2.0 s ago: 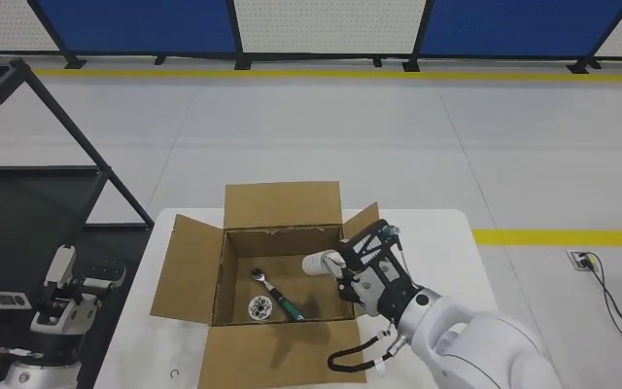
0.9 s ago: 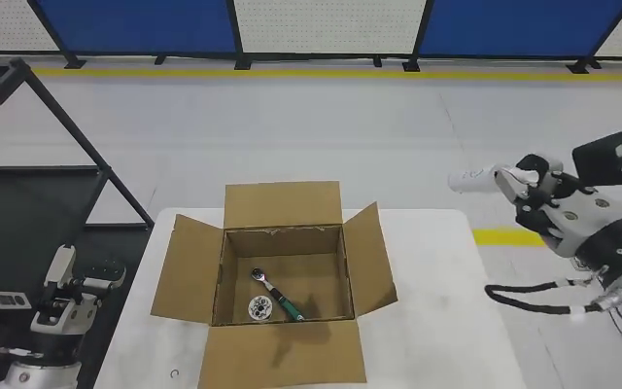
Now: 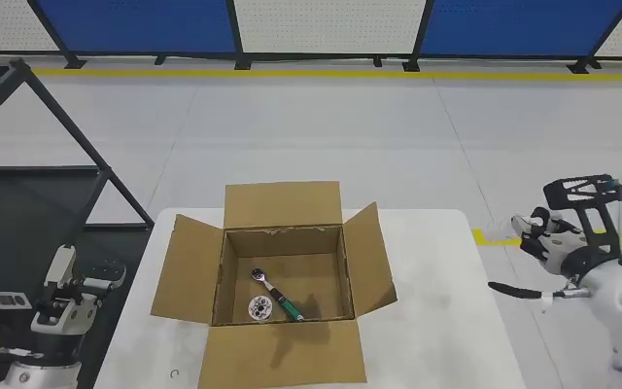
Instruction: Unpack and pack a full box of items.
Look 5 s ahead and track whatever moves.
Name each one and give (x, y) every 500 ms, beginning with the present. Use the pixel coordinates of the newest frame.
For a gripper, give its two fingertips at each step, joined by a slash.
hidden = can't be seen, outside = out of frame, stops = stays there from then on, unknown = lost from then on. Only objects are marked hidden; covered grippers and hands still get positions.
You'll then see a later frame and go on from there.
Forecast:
white plastic bottle: (509, 230) (494, 279) (489, 288) (486, 296) (486, 296) (486, 296) hidden hidden hidden (486, 296) (486, 296)
robot's left gripper: (112, 263)/(63, 248) (112, 263)/(63, 248) (112, 263)/(63, 248) (112, 263)/(63, 248) (112, 263)/(63, 248) (112, 263)/(63, 248) (112, 263)/(63, 248) (85, 272)/(25, 259) (66, 293)/outside (67, 293)/outside (93, 299)/(31, 291)
robot's right gripper: (520, 217)/(527, 217) (505, 266)/(510, 266) (491, 274)/(496, 274) (491, 282)/(497, 283) (467, 278)/(527, 284) (455, 242)/(531, 227) (453, 240)/(531, 223) (356, 263)/(415, 196) (281, 291)/(315, 224) (274, 299)/(306, 232) (240, 293)/(282, 245)

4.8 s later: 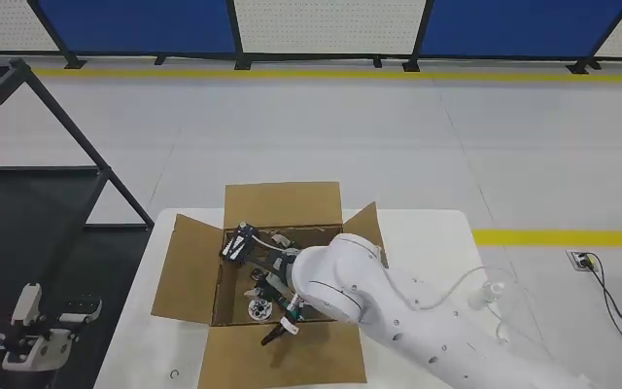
robot's left gripper: (89, 296)/(27, 286) (91, 301)/(27, 292) (94, 301)/(30, 293) (93, 305)/(28, 298) (92, 305)/(27, 299) (91, 305)/(24, 299) (92, 306)/(28, 299) (91, 306)/(26, 301) (92, 307)/(28, 301) (97, 305)/(36, 298) (112, 300)/(58, 291)
robot's right gripper: (247, 297)/(284, 239) (236, 298)/(279, 253) (235, 306)/(282, 269) (237, 309)/(288, 281) (241, 314)/(291, 287) (250, 310)/(300, 285) (251, 297)/(302, 276) (245, 305)/(296, 282) (252, 306)/(289, 289) (254, 287)/(274, 279) (247, 265)/(268, 258)

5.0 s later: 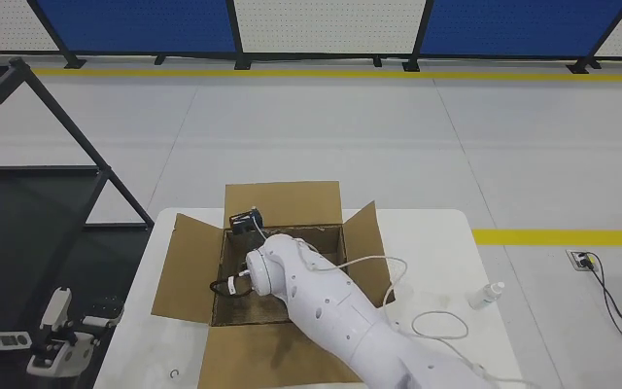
round metal part: hidden hidden (272, 266) (300, 264) (382, 264) (446, 277) (446, 277) (446, 277) (446, 277) (452, 287) (458, 297)
robot's left gripper: (112, 300)/(58, 291) (119, 299)/(70, 290) (120, 300)/(75, 290) (122, 301)/(76, 291) (151, 299)/(118, 287) stops
robot's right gripper: (247, 265)/(268, 258) (250, 261)/(272, 254) (261, 271)/(285, 262) (269, 263)/(294, 254) (377, 258)/(401, 258) (442, 277)/(461, 285) (442, 277)/(461, 285) (442, 277)/(461, 285) (442, 277)/(461, 285) (442, 277)/(461, 285) (450, 296)/(474, 302)

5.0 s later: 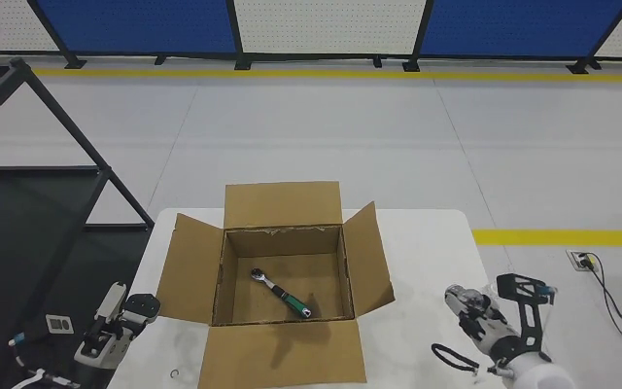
round metal part: (458, 297) (462, 319) (460, 335) (455, 335) stops
robot's left gripper: (149, 298)/(116, 286) (149, 298)/(116, 286) (149, 298)/(116, 286) (149, 298)/(116, 286) (149, 298)/(116, 286) (149, 298)/(116, 286) (149, 298)/(116, 286) (149, 298)/(116, 286) (130, 281)/(98, 264) (130, 290)/(107, 269) (146, 290)/(126, 267)
robot's right gripper: (450, 296)/(474, 302) (453, 318)/(478, 321) (449, 334)/(474, 338) (443, 333)/(466, 339) (442, 335)/(466, 341) (433, 333)/(477, 344) (436, 322)/(504, 329) (421, 315)/(491, 308) (355, 293)/(423, 254) (259, 278)/(313, 223) (249, 273)/(301, 224)

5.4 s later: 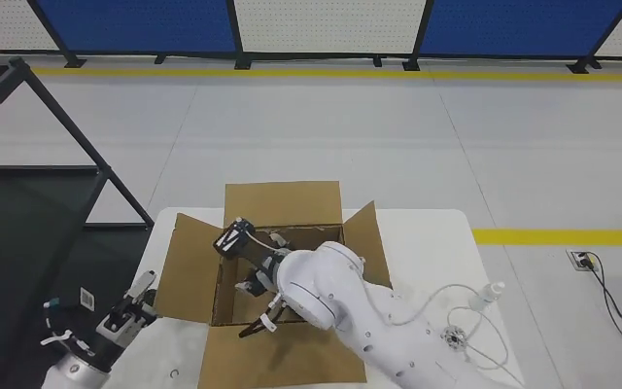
robot's left gripper: (163, 296)/(149, 273) (168, 306)/(153, 286) (171, 306)/(153, 287) (168, 306)/(146, 288) (167, 306)/(163, 288) (175, 299)/(174, 295) (176, 306)/(176, 306) (172, 311)/(172, 311) stops
robot's right gripper: (237, 290)/(281, 239) (244, 297)/(281, 251) (252, 301)/(291, 262) (265, 295)/(286, 273) (254, 294)/(289, 260) (257, 297)/(293, 261) (260, 300)/(293, 262) (267, 305)/(293, 268) (274, 308)/(293, 279) (278, 310)/(292, 288) (284, 309)/(291, 298)

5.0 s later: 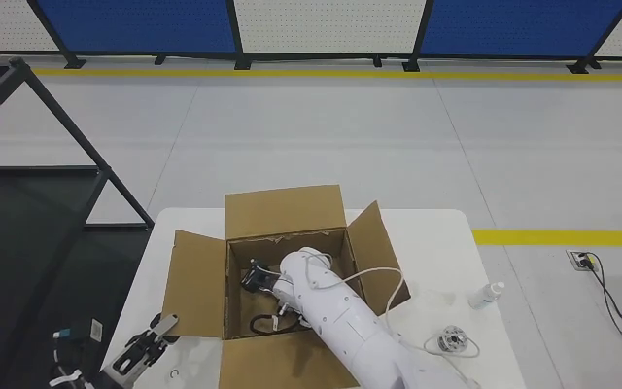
green-handled ratchet wrench: hidden (286, 297) (286, 286) (287, 275) (284, 265) (280, 259) (278, 252) (294, 248) (294, 248) (397, 267) (458, 279)
open cardboard box: (292, 284) (294, 282) (291, 279) (287, 275) (283, 272) stops
robot's left gripper: (175, 315)/(175, 315) (174, 314)/(174, 314) (173, 306)/(173, 306) (167, 299)/(167, 299) (163, 287)/(163, 287) (156, 299)/(151, 283) (169, 309)/(149, 291) (183, 308)/(168, 293) (183, 308)/(167, 293) (161, 318)/(130, 311) (175, 314)/(144, 307)
robot's right gripper: (284, 309)/(291, 298) (283, 294)/(285, 291) (279, 281)/(281, 278) (281, 274)/(282, 271) (269, 258)/(271, 255) (269, 256)/(271, 254) (252, 243)/(253, 240) (296, 257)/(299, 254) (296, 257)/(299, 254) (376, 261)/(379, 257) (468, 305)/(471, 303)

